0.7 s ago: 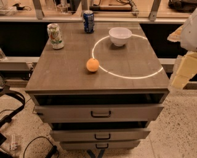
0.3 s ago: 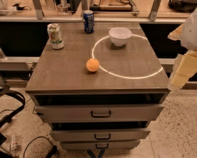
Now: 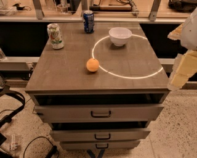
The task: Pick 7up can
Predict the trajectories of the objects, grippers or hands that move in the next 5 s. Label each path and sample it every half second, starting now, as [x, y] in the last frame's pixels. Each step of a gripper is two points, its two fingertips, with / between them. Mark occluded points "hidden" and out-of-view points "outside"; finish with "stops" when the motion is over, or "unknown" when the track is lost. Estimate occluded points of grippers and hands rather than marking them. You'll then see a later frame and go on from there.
robot gripper: [171, 88]/[169, 37] [159, 79]/[168, 33] [145, 67]/[162, 27] [131, 53]/[154, 20] [126, 49]/[151, 18] [118, 49]/[142, 19] [94, 49]/[116, 20] [72, 48]/[93, 21] [58, 45]/[81, 22] [49, 43]/[73, 24] [44, 42]/[67, 24]

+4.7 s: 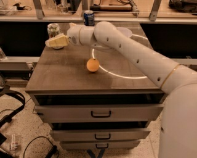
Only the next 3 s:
white and green 7up can: [56, 36] [56, 36] [56, 36] [54, 36] [50, 37] [50, 37] [48, 36]
robot gripper: [46, 43]/[70, 24] [43, 42]/[66, 24] [40, 40]/[61, 23] [39, 37]/[56, 23] [40, 33]/[50, 25] [39, 33]/[49, 25] [38, 32]/[48, 24]

